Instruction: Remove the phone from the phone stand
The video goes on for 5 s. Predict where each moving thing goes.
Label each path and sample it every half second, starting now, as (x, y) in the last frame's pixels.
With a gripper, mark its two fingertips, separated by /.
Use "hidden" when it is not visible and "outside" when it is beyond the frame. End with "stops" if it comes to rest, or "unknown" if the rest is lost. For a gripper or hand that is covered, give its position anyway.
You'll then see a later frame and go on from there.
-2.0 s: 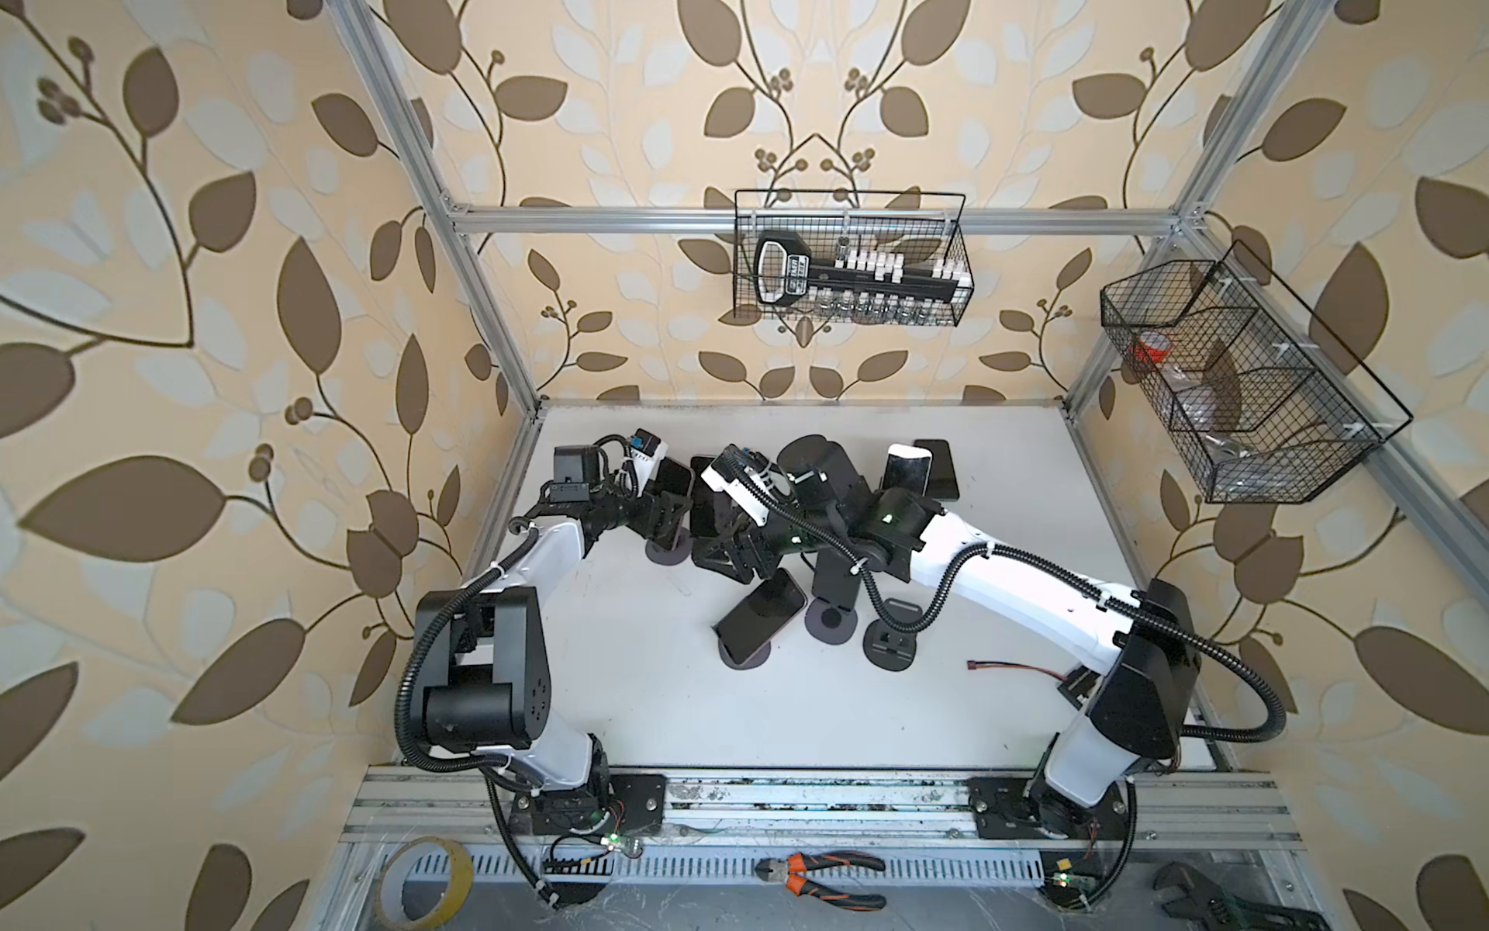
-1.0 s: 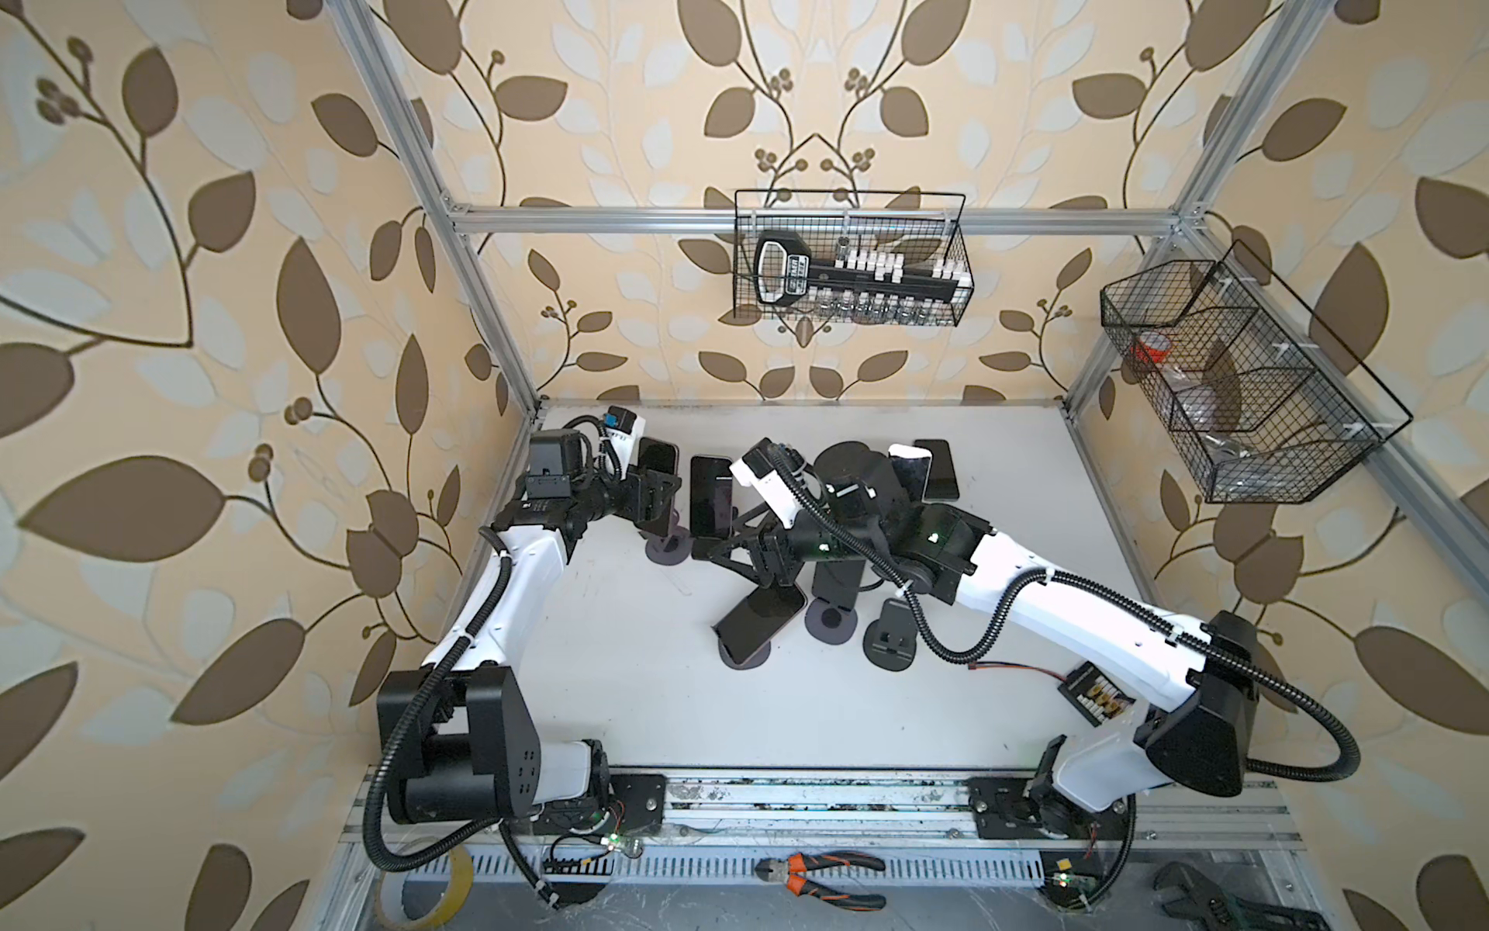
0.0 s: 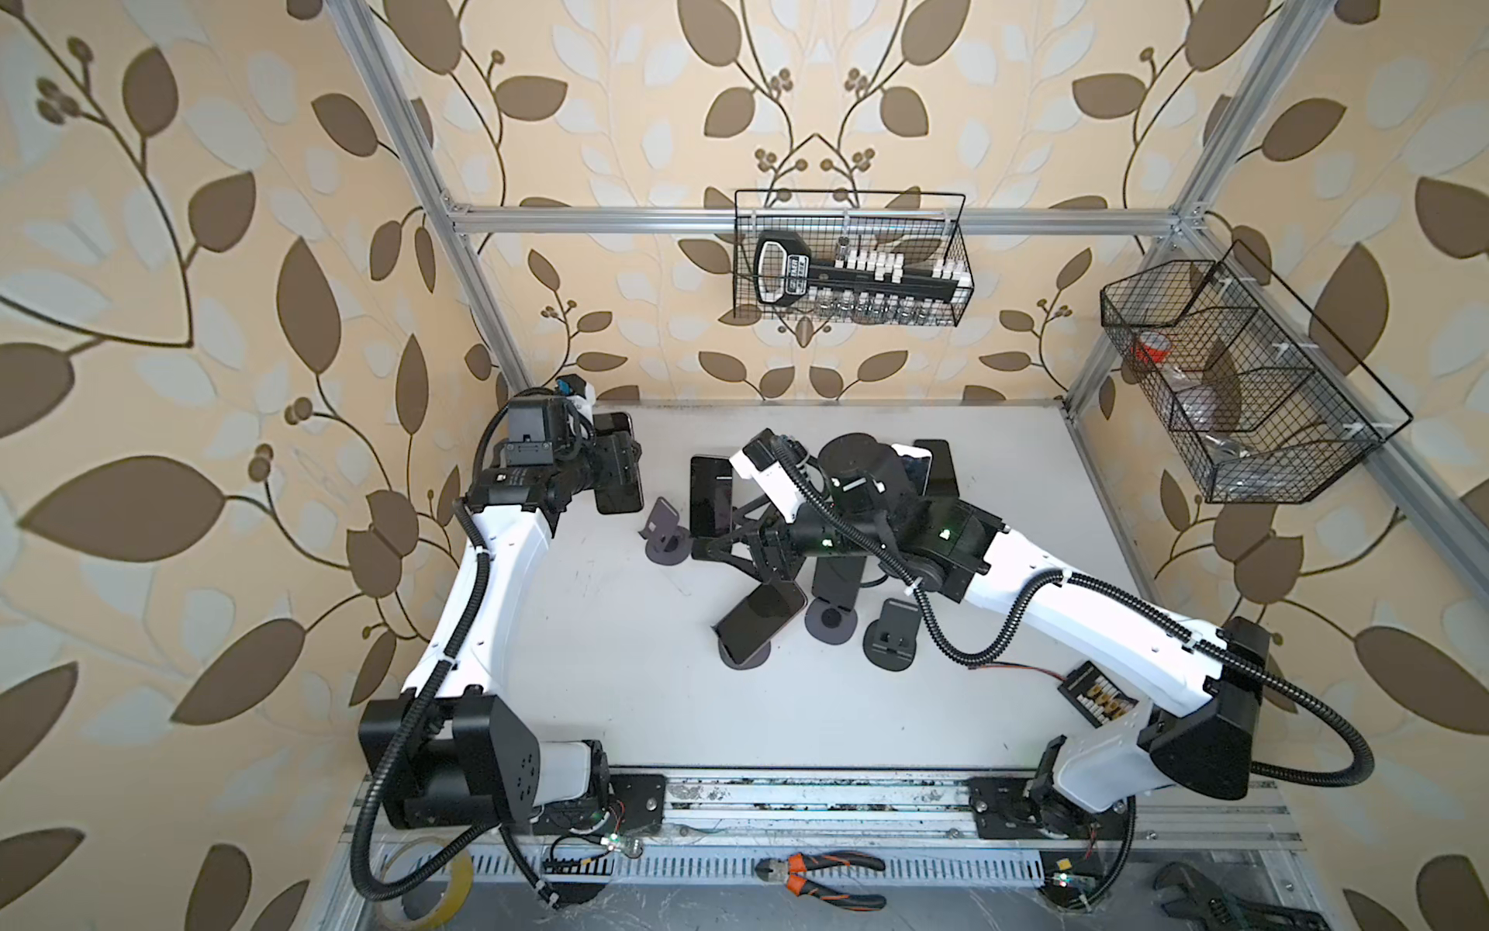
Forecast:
black smartphone: (617, 463) (619, 449) (624, 442) (632, 444) (638, 449) (645, 454) (652, 455) (659, 456) (662, 460) stops
robot's left gripper: (593, 456)/(636, 450) (598, 440)/(638, 432) (606, 435)/(644, 429) (615, 431)/(653, 427) (625, 440)/(661, 439) (629, 449)/(664, 448) (631, 446)/(666, 445) (646, 441)/(680, 441) (649, 453)/(683, 453) stops
robot's right gripper: (710, 548)/(734, 519) (739, 498)/(762, 479) (735, 501)/(757, 481) (734, 504)/(754, 484) (733, 508)/(753, 489) (733, 511)/(752, 493) (733, 513)/(752, 496) (733, 513)/(752, 496) (736, 523)/(755, 507) stops

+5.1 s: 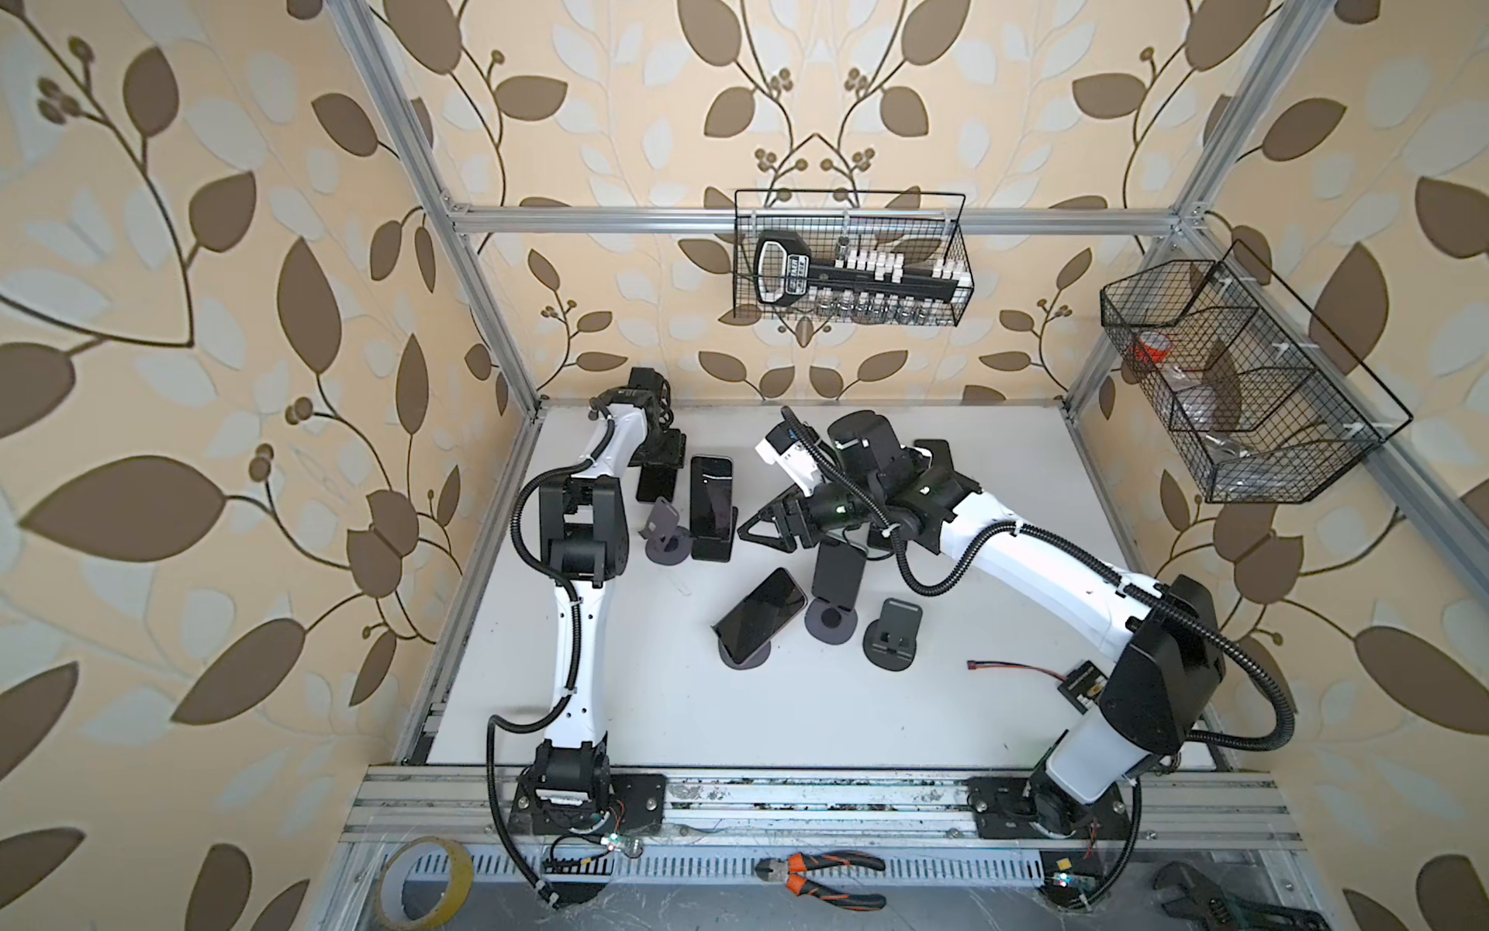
robot's left gripper: (646, 462)/(680, 463) (646, 463)/(680, 463) (644, 464)/(683, 465) (644, 464)/(683, 465) (640, 443)/(680, 442) (632, 416)/(675, 414) (641, 415)/(688, 413) (651, 430)/(700, 430) (649, 450)/(699, 451) (663, 477)/(711, 485) (698, 502)/(739, 521)
robot's right gripper: (740, 533)/(759, 517) (740, 533)/(759, 517) (740, 533)/(759, 517) (738, 528)/(757, 512) (739, 522)/(758, 505) (724, 524)/(746, 504) (719, 536)/(746, 516) (726, 540)/(756, 520) (740, 538)/(773, 521) (769, 538)/(806, 524) (808, 523)/(848, 513)

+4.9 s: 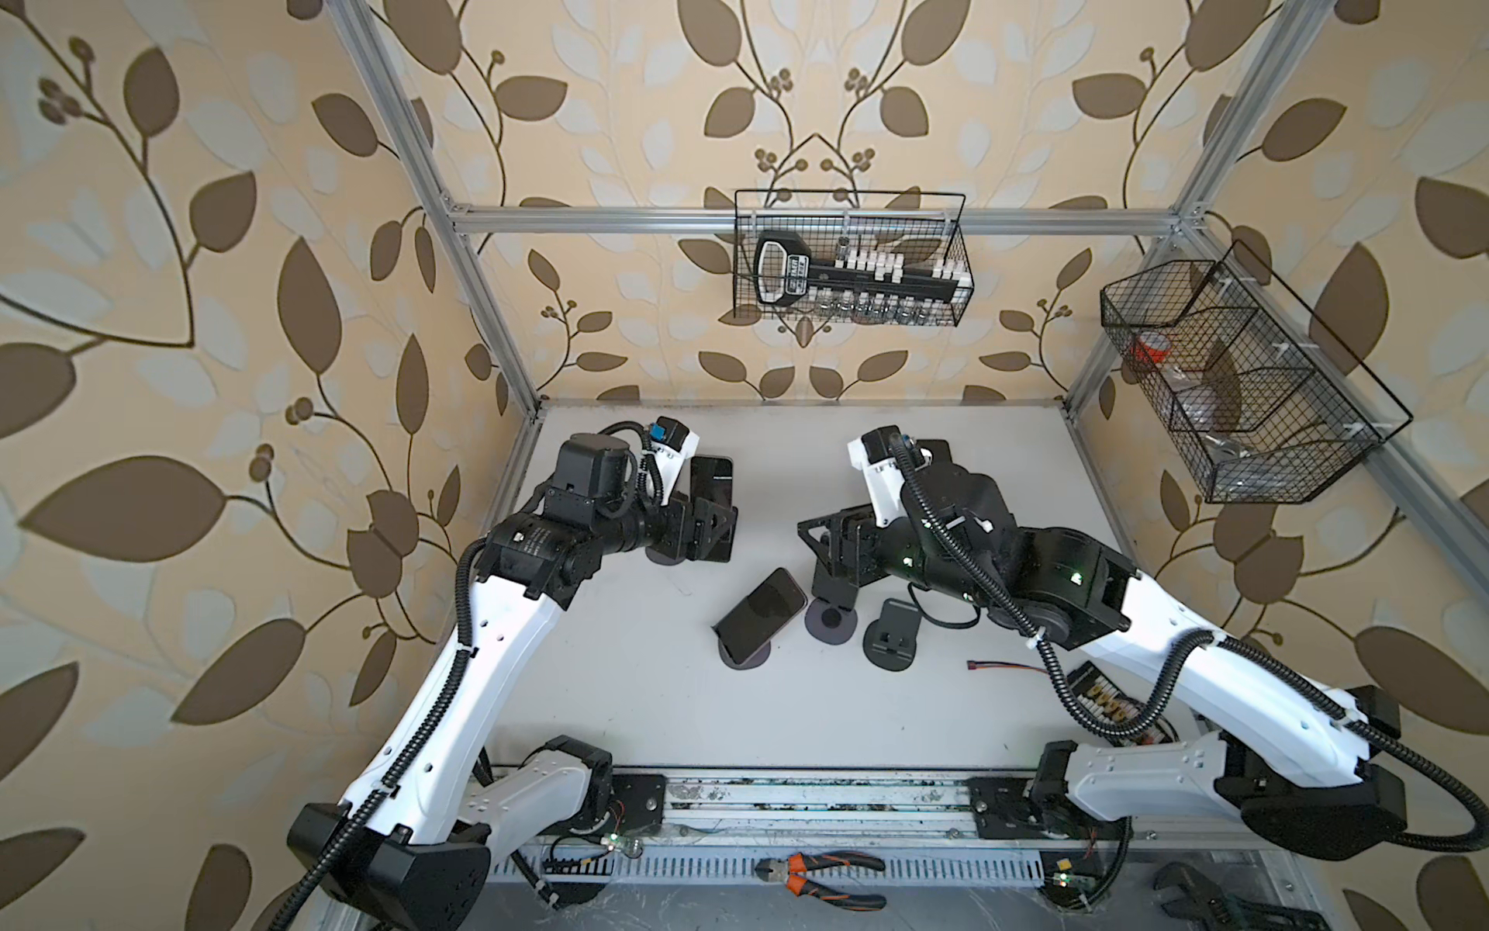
robot's left gripper: (690, 502)/(733, 518) (720, 497)/(756, 525) (741, 488)/(773, 523) (760, 481)/(790, 518) (775, 477)/(804, 516) (778, 471)/(806, 512) (783, 468)/(810, 510) (789, 466)/(815, 506) stops
robot's right gripper: (801, 529)/(840, 518) (825, 513)/(870, 504) (872, 475)/(916, 476) (892, 461)/(938, 466) (898, 454)/(945, 463) (890, 457)/(936, 466) (887, 460)/(934, 471) stops

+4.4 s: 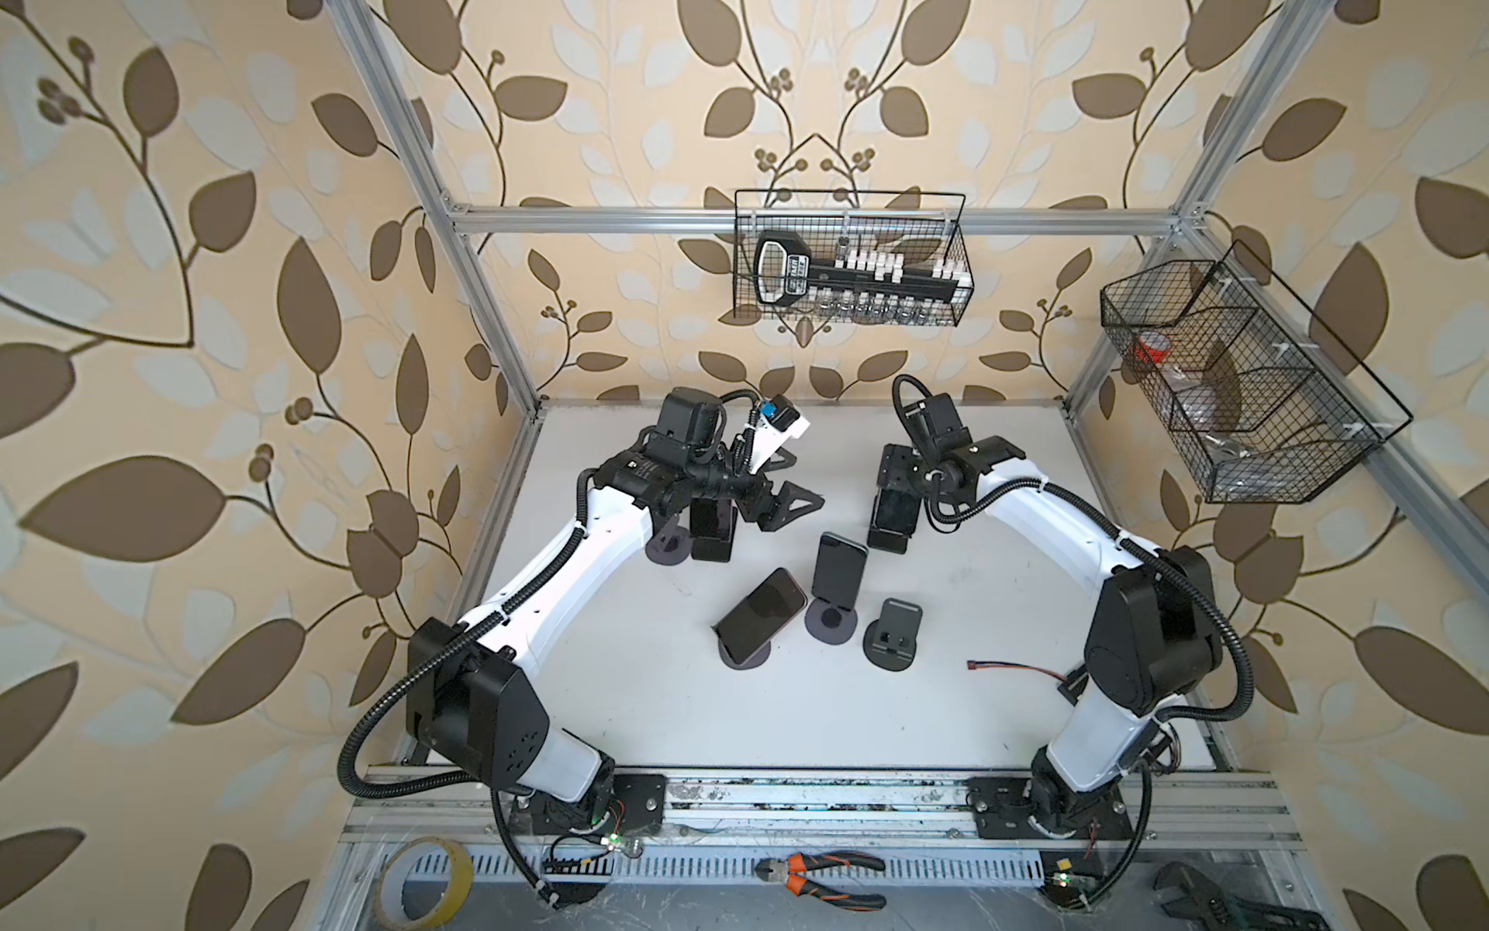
robot's left gripper: (796, 462)/(821, 502) (796, 463)/(821, 504) (798, 461)/(823, 502) (804, 464)/(828, 504) (811, 466)/(834, 507) (815, 467)/(838, 508) (818, 468)/(841, 510) (822, 469)/(844, 511) stops

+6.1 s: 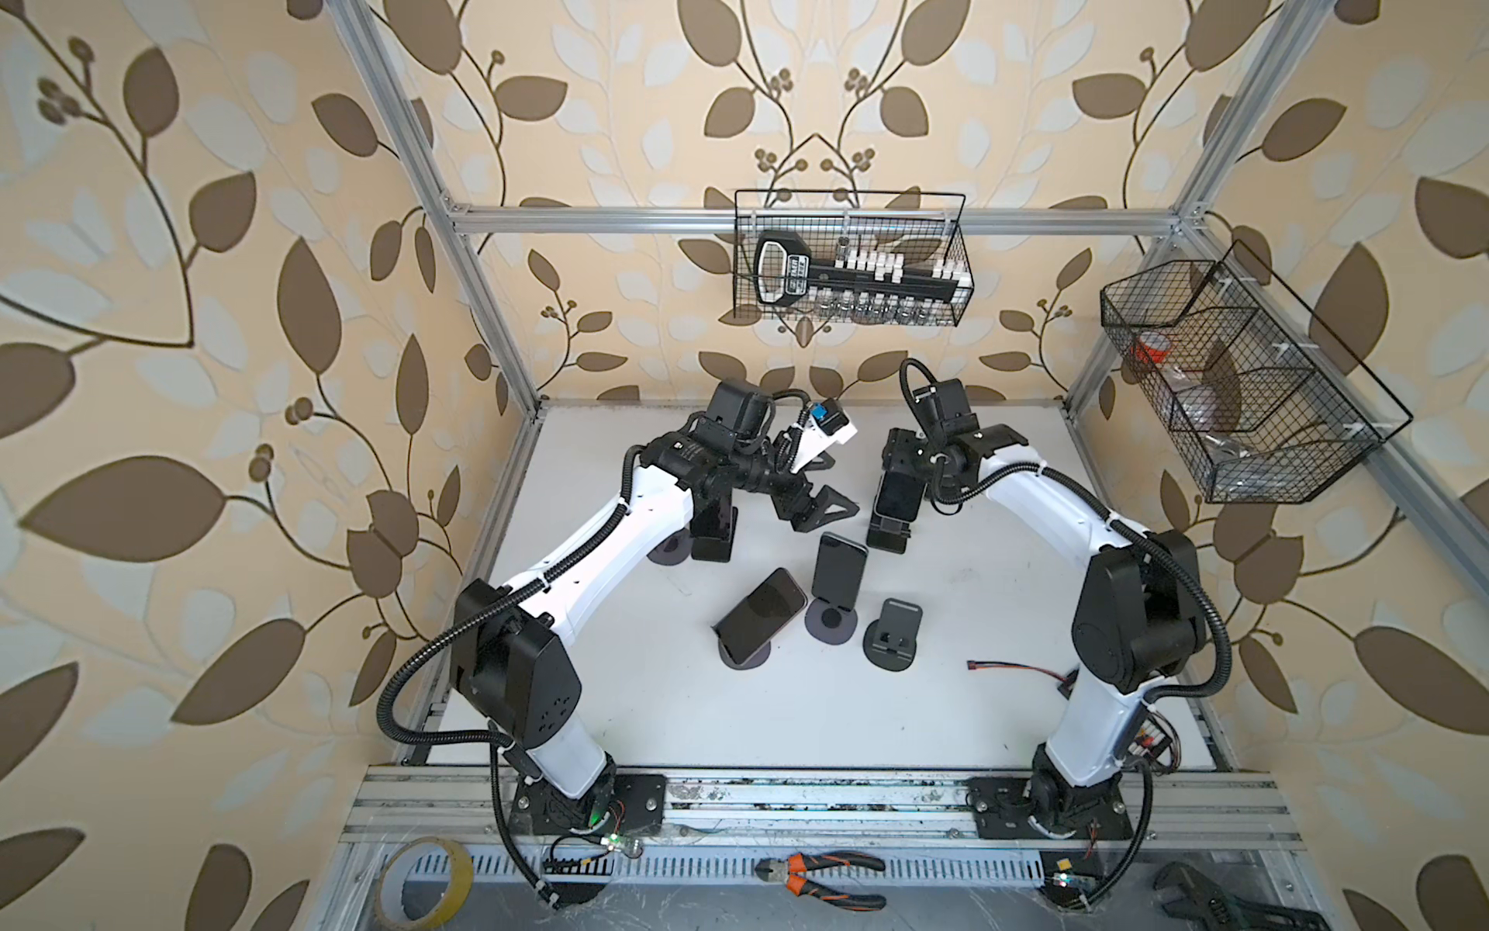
glossy black smartphone: (903, 482) (910, 477) (910, 477) (910, 477) (910, 478) (911, 479) (915, 474) (918, 459) (926, 441) (950, 450) (974, 458)
robot's right gripper: (888, 453)/(926, 462) (894, 449)/(932, 459) (894, 449)/(932, 458) (894, 449)/(932, 458) (894, 450)/(933, 459) (894, 453)/(933, 461) (896, 449)/(935, 457) (899, 435)/(938, 442) (903, 409)/(944, 416) (922, 409)/(963, 416) (958, 430)/(999, 438)

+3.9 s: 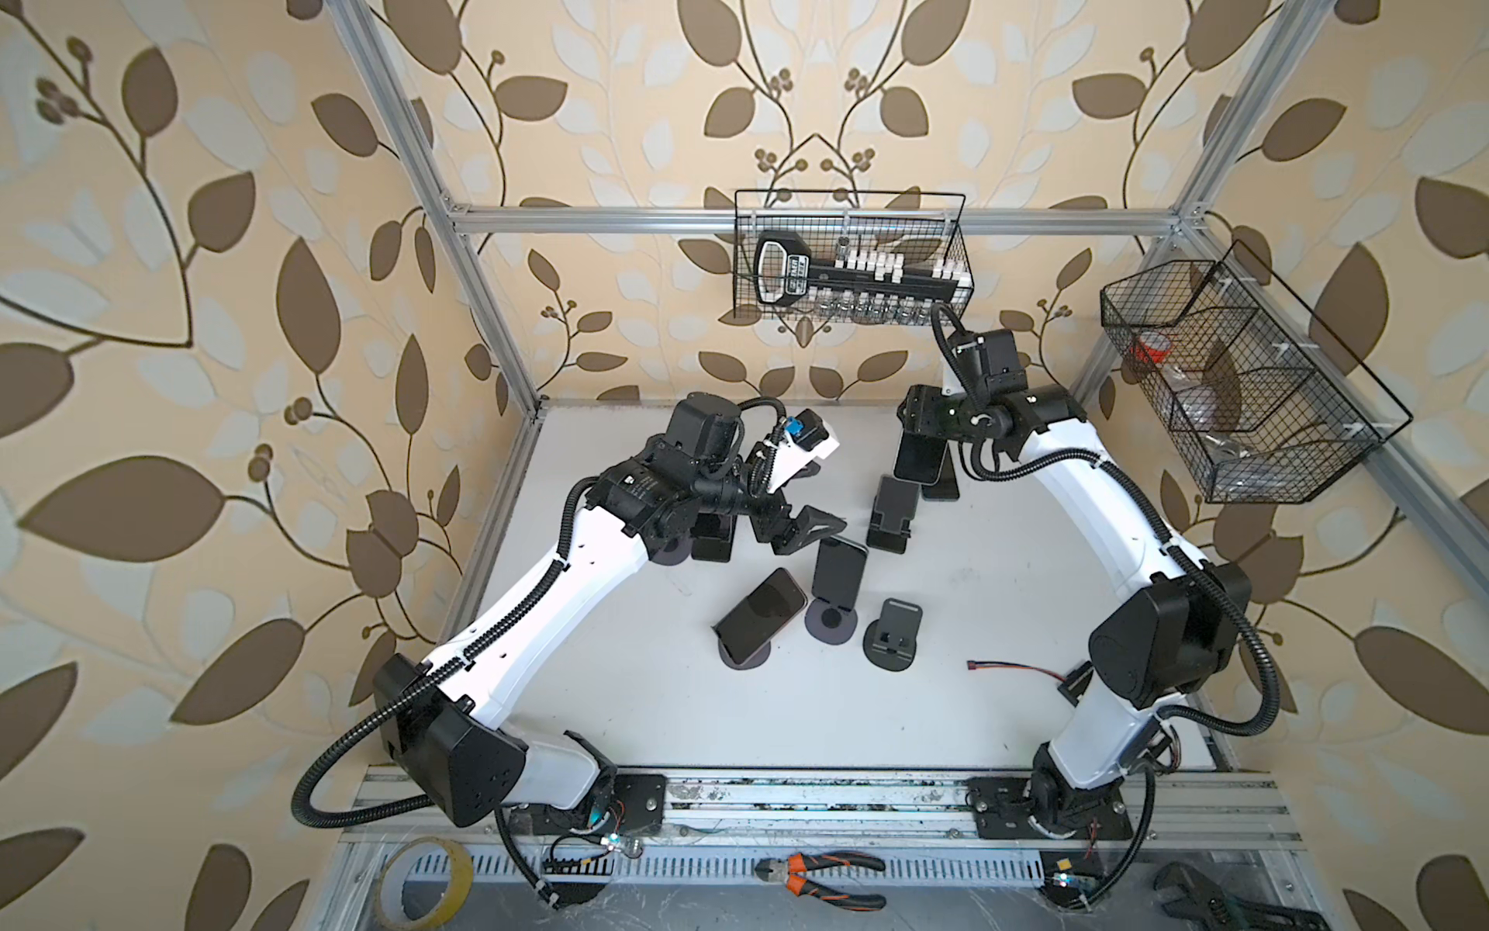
glossy black smartphone: (921, 440) (946, 448) (970, 456) (986, 468) (991, 488) (997, 511) (1003, 530) (1001, 538) (993, 543) (986, 546) (980, 548)
robot's left gripper: (820, 473)/(843, 526) (820, 472)/(843, 525) (822, 472)/(846, 524) (837, 482)/(860, 535) (853, 502)/(873, 558) (864, 516)/(881, 577) (863, 531)/(879, 593) (862, 544)/(879, 608) (850, 547)/(868, 612) (840, 551)/(860, 616) (834, 554)/(854, 619)
robot's right gripper: (903, 411)/(943, 418) (914, 410)/(955, 416) (952, 426)/(993, 434) (965, 444)/(1007, 453) (970, 459)/(1013, 469) (977, 480)/(1021, 489) (981, 503)/(1026, 512) (979, 514)/(1023, 523) (969, 521)/(1011, 531) (957, 530)/(997, 540) (954, 529)/(994, 538)

